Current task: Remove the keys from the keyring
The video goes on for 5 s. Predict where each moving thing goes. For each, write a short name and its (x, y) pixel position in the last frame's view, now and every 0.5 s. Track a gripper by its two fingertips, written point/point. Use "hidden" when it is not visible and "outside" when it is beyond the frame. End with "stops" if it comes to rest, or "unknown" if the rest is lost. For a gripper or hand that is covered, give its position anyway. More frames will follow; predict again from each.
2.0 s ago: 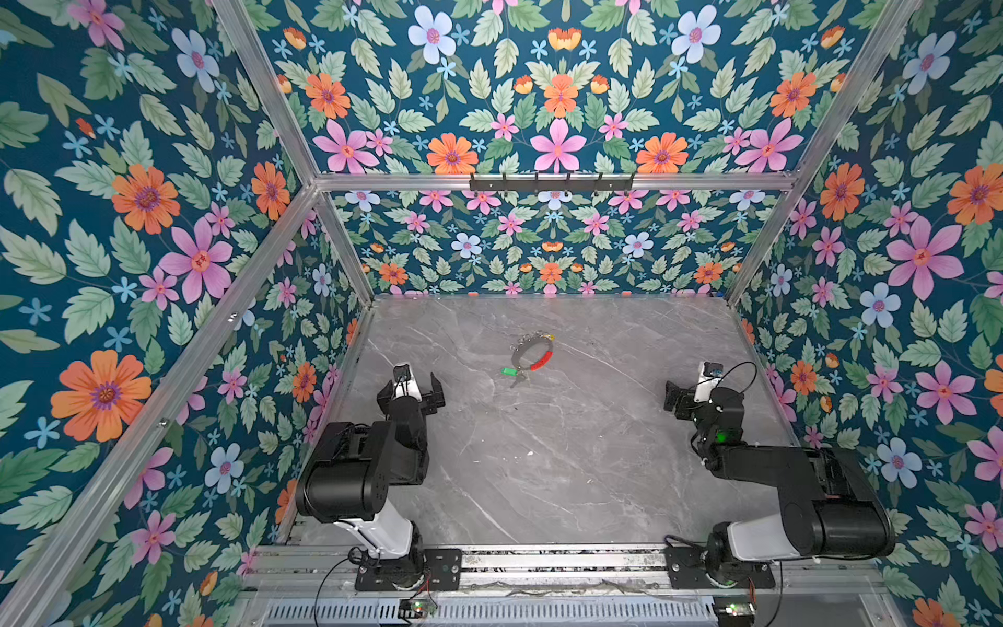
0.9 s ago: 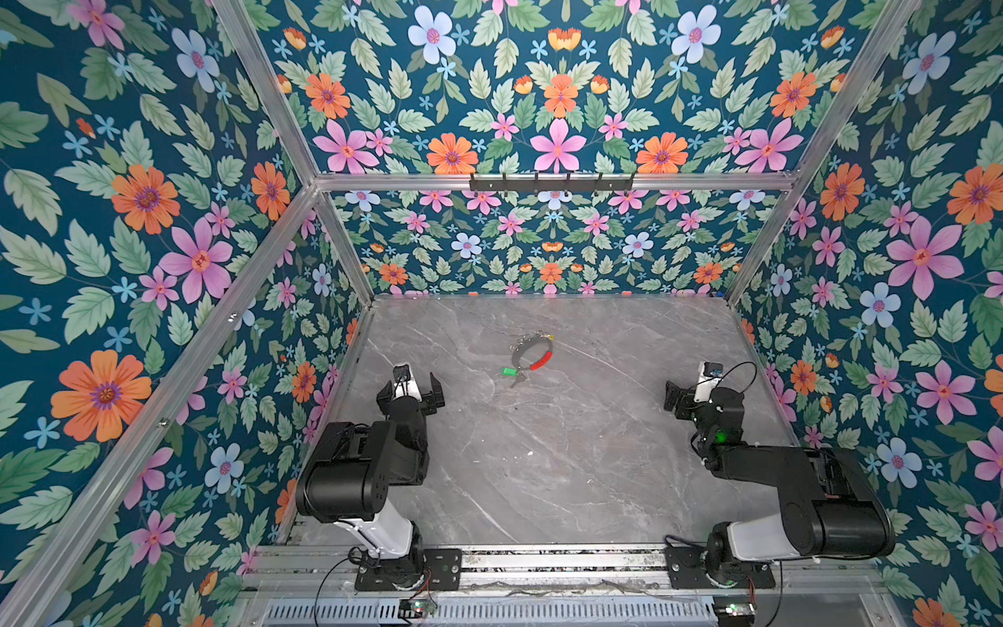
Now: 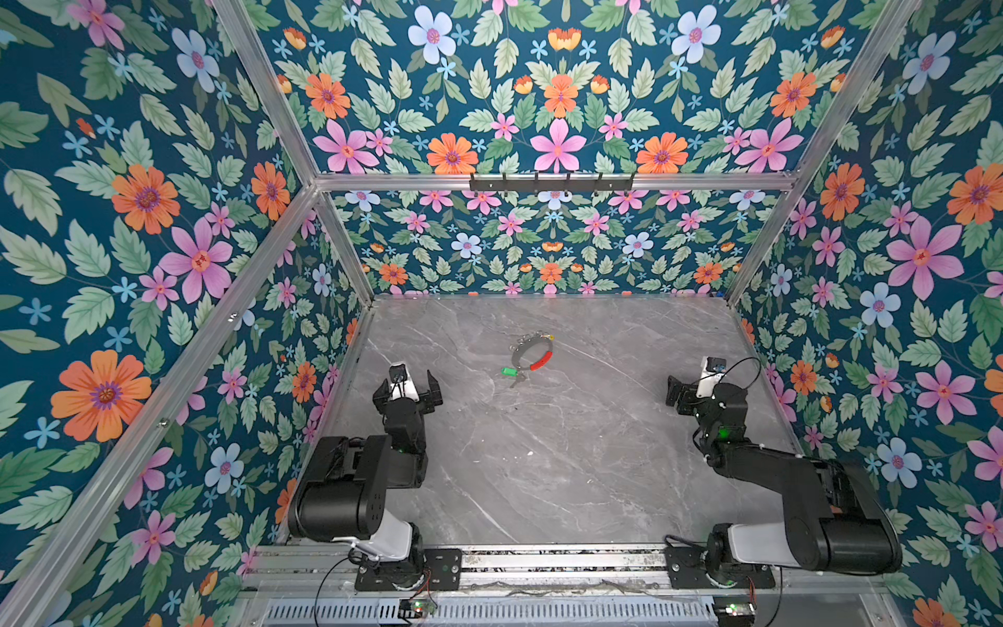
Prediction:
metal keyring with red grip: (533, 353) (533, 353) (533, 353) (533, 353) (533, 353) (532, 352) (527, 350) (526, 354) (533, 370) (544, 375) (553, 376)
green key: (509, 371) (509, 371) (509, 371) (509, 371) (509, 371) (510, 371) (512, 371) (518, 374) (530, 384) (547, 398) (556, 401)
yellow key: (547, 337) (547, 337) (547, 337) (547, 337) (547, 337) (547, 337) hidden (527, 332) (534, 351) (545, 362) (547, 365)
robot's left gripper: (386, 381)/(425, 373) (359, 372)/(390, 345) (381, 387)/(405, 358) (454, 356)/(478, 343) (495, 344)/(519, 342) (501, 343)/(519, 344) (509, 347)/(512, 347) (512, 345)/(512, 345) (517, 360)/(517, 360) (527, 365)/(527, 365) (535, 372)/(535, 372)
robot's right gripper: (671, 378)/(708, 383) (682, 357)/(721, 369) (660, 359)/(687, 378) (603, 372)/(630, 379) (595, 386)/(620, 391) (593, 388)/(618, 393) (593, 388)/(618, 393) (589, 387)/(612, 392) (569, 376)/(581, 388) (556, 379)/(564, 393) (558, 378)/(559, 380)

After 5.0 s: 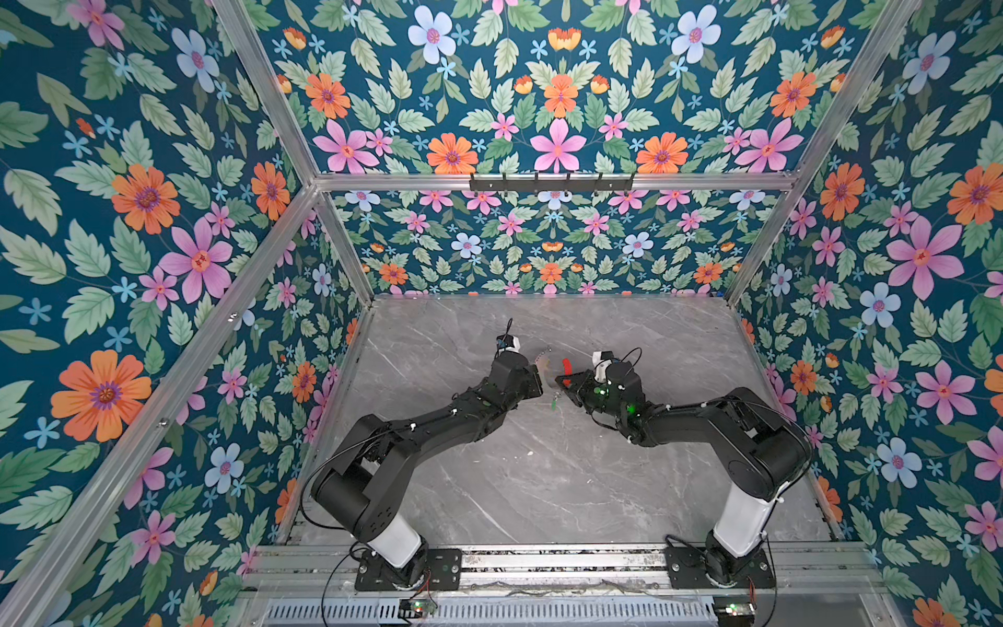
metal keyring with red grip: (553, 376) (564, 375) (565, 404) (562, 422) (562, 418) (563, 406) (555, 392) stops
green key: (556, 401) (574, 403) (584, 443) (583, 458) (587, 450) (589, 429) (585, 418) stops
yellow key: (547, 365) (553, 362) hidden hidden hidden hidden (522, 406) stops
robot's left gripper: (535, 372)/(535, 372) (525, 379)/(546, 377) (521, 386)/(538, 391) (537, 394)/(545, 399) (543, 398)/(543, 398) (540, 385)/(541, 386) (528, 373)/(528, 373) stops
robot's right gripper: (558, 378)/(559, 380) (567, 372)/(568, 372) (575, 407)/(576, 407) (571, 421)/(571, 421) (570, 419)/(570, 419) (577, 404)/(580, 400) (603, 405)/(613, 396) (589, 414)/(598, 402) (583, 410)/(590, 401) stops

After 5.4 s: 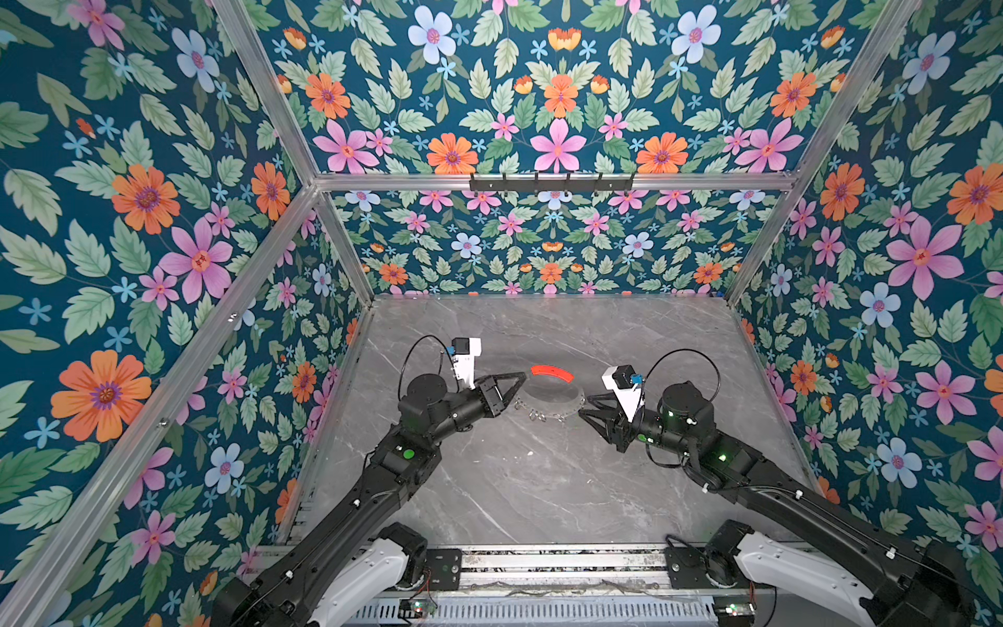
metal keyring with red grip: (549, 393) (549, 393) (550, 393) (551, 393) (552, 401) (573, 405) (573, 416) (560, 424) (572, 429) (574, 429) (555, 429)
yellow key: (517, 406) (518, 406) (518, 406) (519, 406) (521, 415) (557, 419) (566, 431) (558, 448) (589, 448) (578, 448) (527, 450)
robot's left gripper: (524, 376)/(525, 376) (524, 376)/(525, 376) (525, 375)/(525, 375) (524, 375)/(524, 375) (523, 382)/(527, 380) (515, 393)/(529, 388) (521, 376)/(535, 384) (541, 385)/(552, 396) (563, 403)/(567, 411) stops
robot's right gripper: (579, 412)/(588, 401) (580, 405)/(585, 398) (583, 402)/(583, 402) (589, 404)/(589, 403) (588, 399)/(589, 398) (584, 395)/(585, 395) (574, 396)/(574, 396) (571, 411)/(571, 411) stops

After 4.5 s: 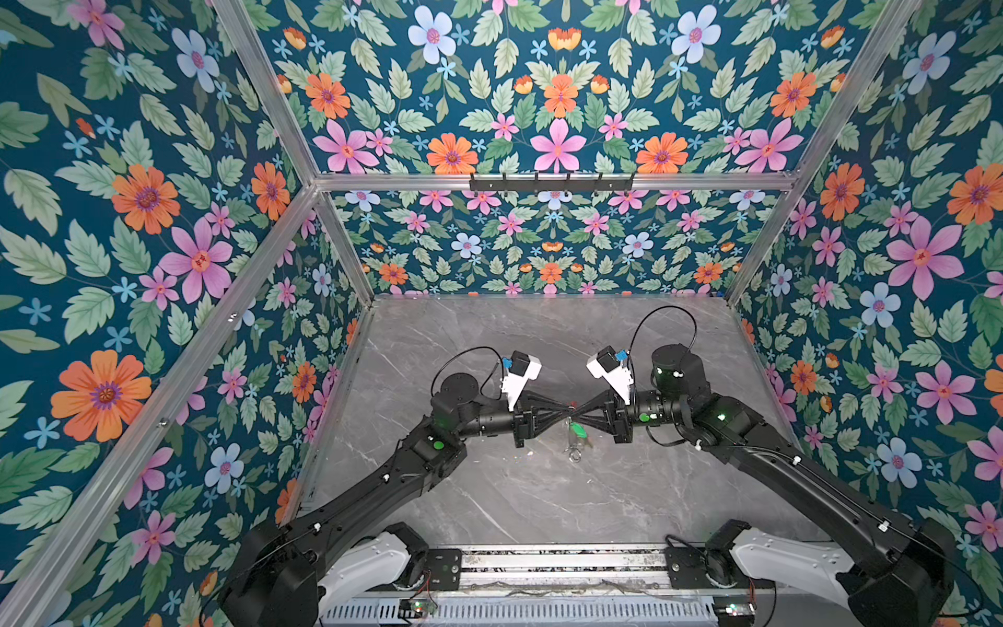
metal keyring with red grip: (574, 429) (555, 429) (553, 424) (551, 419) (551, 415) (553, 412) (557, 414) (568, 426) (570, 436) stops
green key: (578, 431) (574, 429) (569, 422) (564, 415) (560, 409) (562, 408) (563, 411) (568, 423) (573, 435) stops
yellow key: (578, 448) (527, 450) (532, 445) (538, 441) (543, 436) (546, 432) (545, 436) (559, 450) (566, 457) (586, 469) (578, 465)
robot's left gripper: (569, 409)/(570, 411) (569, 409)/(569, 409) (563, 401)/(563, 401) (561, 394)/(561, 394) (557, 390)/(557, 390) (557, 388)/(557, 388) (557, 388)/(557, 388) (547, 387)/(554, 405) (559, 402)/(565, 415) (567, 414)/(569, 418) (571, 417)/(571, 417)
robot's right gripper: (572, 416)/(572, 415) (572, 414)/(572, 414) (588, 415)/(591, 400) (581, 394)/(582, 381) (570, 392)/(570, 385) (567, 392)/(567, 389) (567, 392)/(567, 392) (575, 402)/(575, 401) (578, 417)/(579, 417) stops

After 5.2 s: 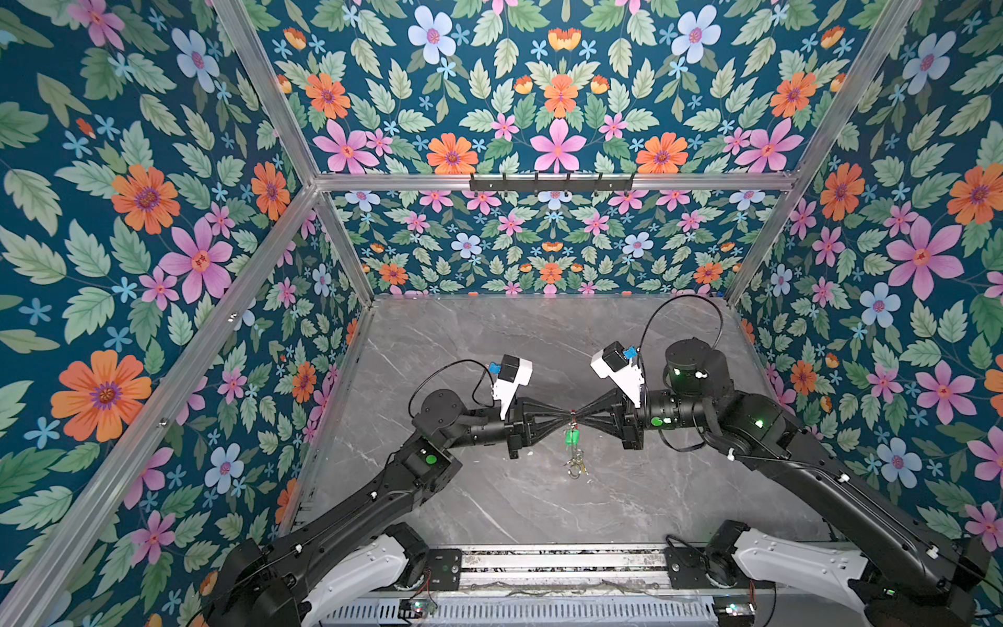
metal keyring with red grip: (574, 440) (567, 424) (565, 419) (564, 419) (569, 425) (569, 442) (573, 449) (569, 447) (567, 446) (563, 436) (557, 427)
green key: (572, 437) (567, 419) (565, 414) (564, 411) (569, 417) (574, 435) (576, 446) (574, 445) (570, 440) (566, 431) (564, 422)
yellow key: (575, 464) (565, 439) (561, 439) (560, 445) (568, 449) (564, 465) (575, 468) (561, 466) (560, 473) (557, 468) (552, 460)
robot's left gripper: (570, 416)/(570, 416) (561, 398)/(561, 398) (560, 388)/(560, 388) (558, 387)/(558, 387) (551, 384)/(553, 403) (556, 398)/(561, 416) (565, 413)/(568, 424) (569, 421)/(569, 425) (570, 423)/(570, 423) (564, 413)/(564, 413) (559, 392)/(559, 392)
robot's right gripper: (576, 417)/(576, 416) (578, 398)/(580, 386) (569, 388)/(569, 377) (566, 388)/(566, 386) (572, 395)/(572, 395) (579, 416)/(579, 416) (577, 424)/(577, 423) (575, 424)/(576, 423) (574, 422)/(574, 422) (583, 413)/(587, 398) (575, 389)/(577, 377)

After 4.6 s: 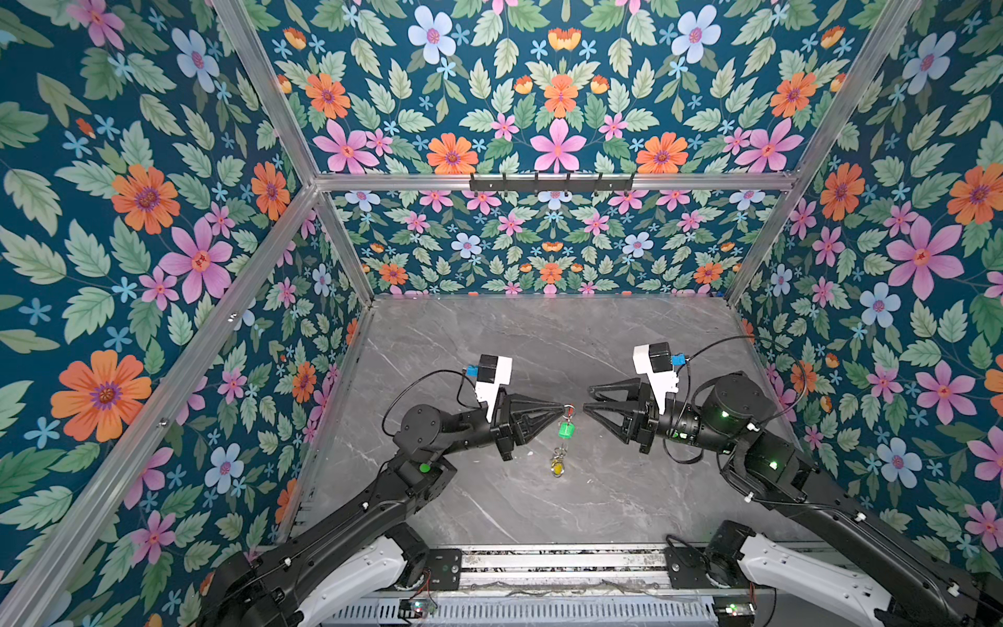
metal keyring with red grip: (563, 434) (556, 425) (552, 417) (558, 418) (570, 426) (577, 440) (575, 452) (570, 452) (570, 451) (567, 433) (565, 423)
green key: (566, 429) (564, 420) (563, 412) (562, 412) (573, 418) (581, 433) (579, 450) (576, 451) (577, 449) (572, 430) (566, 415)
yellow key: (556, 467) (551, 458) (549, 449) (548, 447) (557, 458) (567, 468) (574, 473) (574, 477) (565, 472) (563, 452) (559, 452)
robot's left gripper: (563, 408)/(563, 408) (558, 390)/(558, 390) (555, 388)/(555, 388) (554, 388)/(554, 388) (548, 388)/(551, 409) (563, 401)/(567, 417) (572, 418)/(573, 426) (575, 427)/(576, 432) (576, 429)/(576, 429) (566, 407)/(566, 407) (560, 393)/(560, 393)
robot's right gripper: (584, 406)/(589, 392) (571, 392)/(573, 380) (564, 394)/(564, 388) (565, 391)/(565, 390) (577, 399)/(578, 398) (584, 418)/(585, 418) (582, 432)/(582, 431) (581, 430)/(581, 430) (580, 430)/(581, 429) (580, 404)/(583, 392) (569, 398)/(570, 388)

